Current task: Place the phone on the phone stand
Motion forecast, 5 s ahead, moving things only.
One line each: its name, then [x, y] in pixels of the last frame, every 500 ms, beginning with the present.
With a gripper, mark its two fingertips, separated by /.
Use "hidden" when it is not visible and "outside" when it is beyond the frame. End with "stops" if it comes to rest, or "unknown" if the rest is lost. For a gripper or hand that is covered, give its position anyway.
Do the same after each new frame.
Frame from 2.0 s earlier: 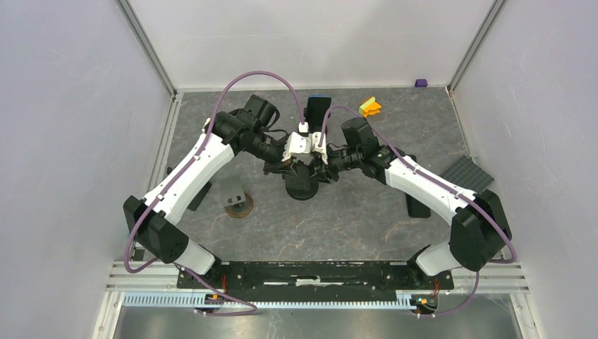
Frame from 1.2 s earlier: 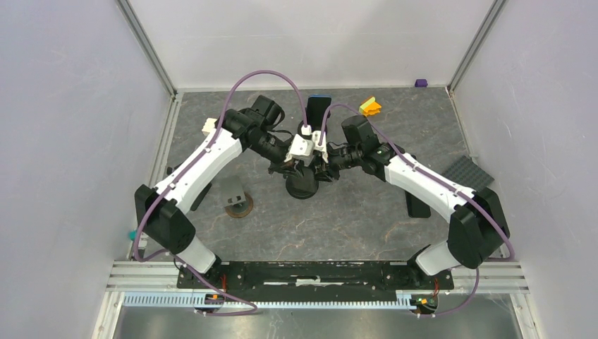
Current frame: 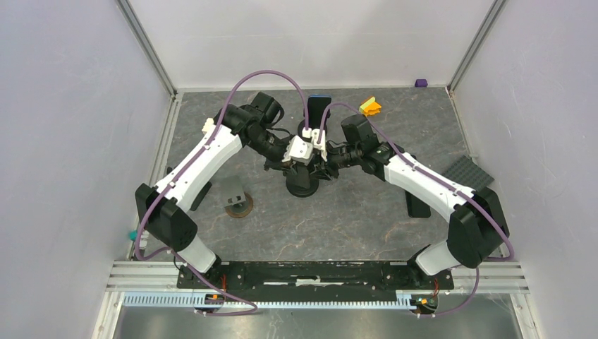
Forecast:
black phone: [301, 174] [301, 171] [301, 168] [295, 164] [293, 164] [303, 173] [312, 178] [316, 181] [321, 183] [324, 172] [328, 163]
black round-base phone stand: [301, 179] [300, 175] [300, 171] [296, 169] stops
left gripper: [294, 173]/[302, 166] [294, 168]/[301, 161] [294, 165]/[300, 157] [289, 165]/[297, 158] [288, 167]/[297, 160] [298, 176]/[304, 166] [307, 182]/[311, 171] [311, 184]/[315, 173] [315, 186]/[320, 175] [321, 181]/[322, 169] [326, 177]/[323, 164]
right gripper: [309, 174]/[309, 166] [310, 170]/[310, 162] [311, 167]/[311, 158] [316, 170]/[317, 159] [318, 174]/[320, 160] [317, 179]/[319, 160] [316, 180]/[317, 162] [317, 178]/[317, 168] [318, 176]/[318, 172] [327, 167]/[327, 162] [335, 158]/[335, 152]

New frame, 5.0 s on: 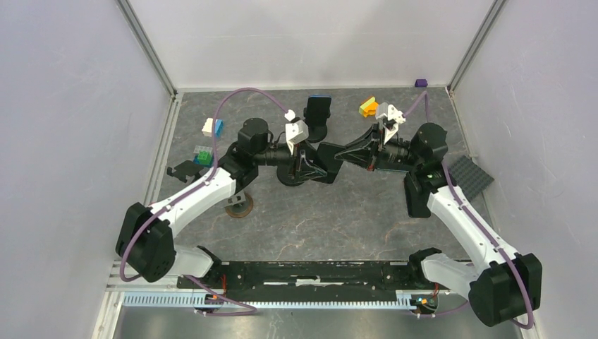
black phone: [328, 162] [328, 173] [327, 184] [325, 185] [324, 183] [326, 183] [327, 182] [327, 182] [327, 181] [328, 179] [330, 173]
left gripper: [326, 176]/[323, 164] [323, 187]/[322, 174] [320, 197]/[320, 184] [317, 196]/[319, 185] [314, 194]/[318, 184] [316, 194]/[320, 184] [319, 194]/[322, 184] [322, 195]/[323, 185] [322, 195]/[324, 185] [313, 192]/[317, 180] [286, 184]/[294, 166]
right gripper: [335, 157]/[335, 153] [335, 163]/[337, 149] [335, 169]/[338, 146] [336, 171]/[340, 148] [338, 173]/[341, 149] [335, 178]/[336, 160] [332, 180]/[332, 168] [330, 180]/[331, 172] [330, 180]/[331, 173] [330, 178]/[331, 172] [330, 173]/[332, 167]

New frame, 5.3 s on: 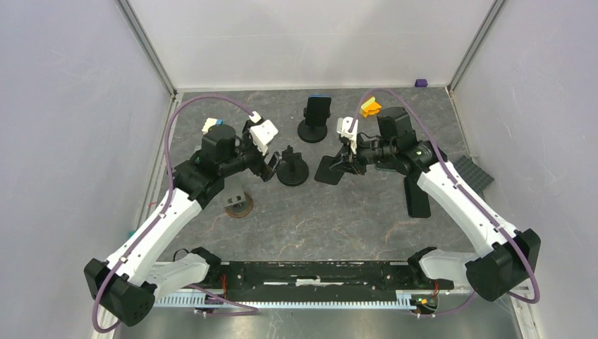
black phone: [331, 169] [313, 168] [294, 164] [289, 166] [289, 164] [290, 163] [293, 162] [296, 161] [297, 161] [300, 162] [305, 165]
left gripper: [269, 179]/[280, 157] [268, 181]/[276, 159] [269, 182]/[268, 159] [270, 183]/[265, 159] [271, 182]/[267, 158] [273, 181]/[269, 156] [275, 181]/[272, 156] [278, 183]/[278, 157] [280, 178]/[280, 157] [281, 174]/[282, 157] [283, 170]/[285, 156]
right gripper: [331, 169]/[333, 164] [313, 166]/[313, 161] [294, 162]/[292, 156] [289, 164]/[285, 158] [289, 161]/[285, 156] [290, 159]/[286, 155] [293, 159]/[289, 154] [296, 158]/[292, 154] [298, 158]/[293, 154] [301, 160]/[296, 155] [306, 165]/[302, 159]

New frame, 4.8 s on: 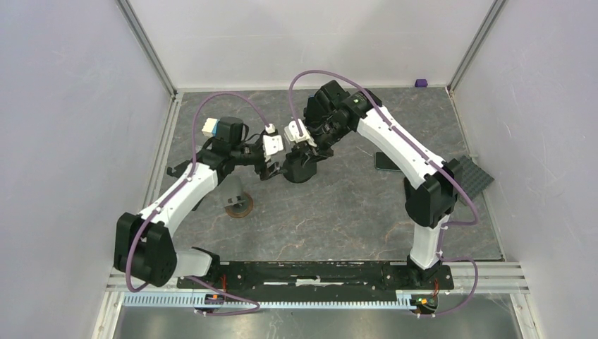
left gripper: [281, 171]/[283, 156] [286, 168]/[288, 156] [288, 166]/[289, 156] [291, 167]/[291, 157] [292, 170]/[292, 160] [292, 171]/[292, 163] [291, 171]/[293, 164] [291, 171]/[293, 163] [291, 171]/[292, 164] [290, 170]/[293, 163] [292, 167]/[293, 159]

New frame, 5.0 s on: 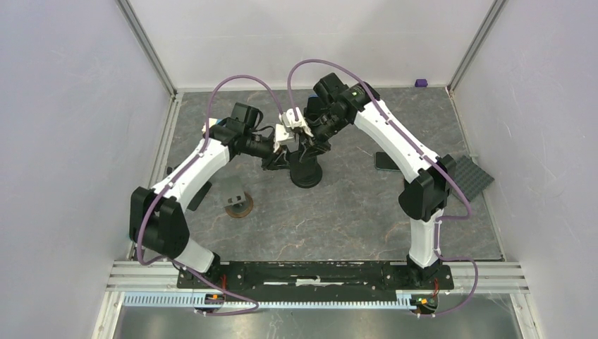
black phone: [304, 163] [304, 158] [309, 152] [309, 159] [317, 166] [321, 163] [321, 163] [319, 159] [310, 161] stops
black round-base phone stand: [306, 169] [309, 165] [313, 159] [315, 157] [315, 157] [315, 157] [315, 157] [314, 157] [313, 163] [310, 171] [308, 175]
left gripper: [292, 168]/[293, 159] [293, 164]/[295, 155] [297, 167]/[298, 154] [293, 166]/[293, 152] [298, 164]/[300, 145] [303, 154]/[305, 143] [304, 154]/[306, 144] [304, 154]/[306, 144] [299, 158]/[302, 149] [295, 164]/[298, 155] [294, 167]/[297, 159]
right gripper: [303, 161]/[299, 156] [304, 156]/[301, 152] [308, 151]/[305, 146] [308, 157]/[305, 152] [317, 164]/[314, 158] [322, 160]/[318, 155] [322, 160]/[319, 155] [320, 157]/[317, 151] [310, 158]/[306, 152] [307, 159]/[304, 154] [307, 162]/[303, 157]

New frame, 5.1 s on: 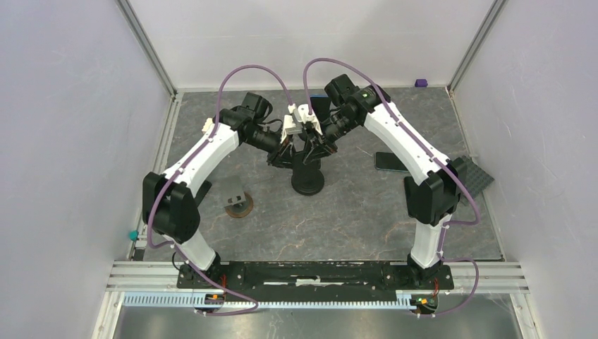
black phone: [306, 165] [306, 166] [306, 165] [306, 163] [306, 162] [306, 162] [305, 162] [305, 156] [306, 154] [306, 152] [309, 149]
black round-base phone stand: [307, 176] [308, 176] [310, 174] [310, 171] [310, 170] [311, 169] [311, 167] [313, 164] [315, 160] stops
left gripper: [293, 168]/[296, 159] [294, 170]/[297, 161] [295, 170]/[297, 161] [295, 167]/[298, 159] [295, 166]/[298, 157] [295, 165]/[297, 156] [295, 164]/[297, 155] [293, 159]/[298, 150] [293, 157]/[299, 147] stops
right gripper: [306, 163]/[303, 157] [307, 165]/[303, 159] [307, 164]/[304, 158] [308, 162]/[305, 156] [310, 159]/[306, 154] [311, 158]/[307, 153] [312, 156]/[307, 151] [311, 151]/[306, 146] stops

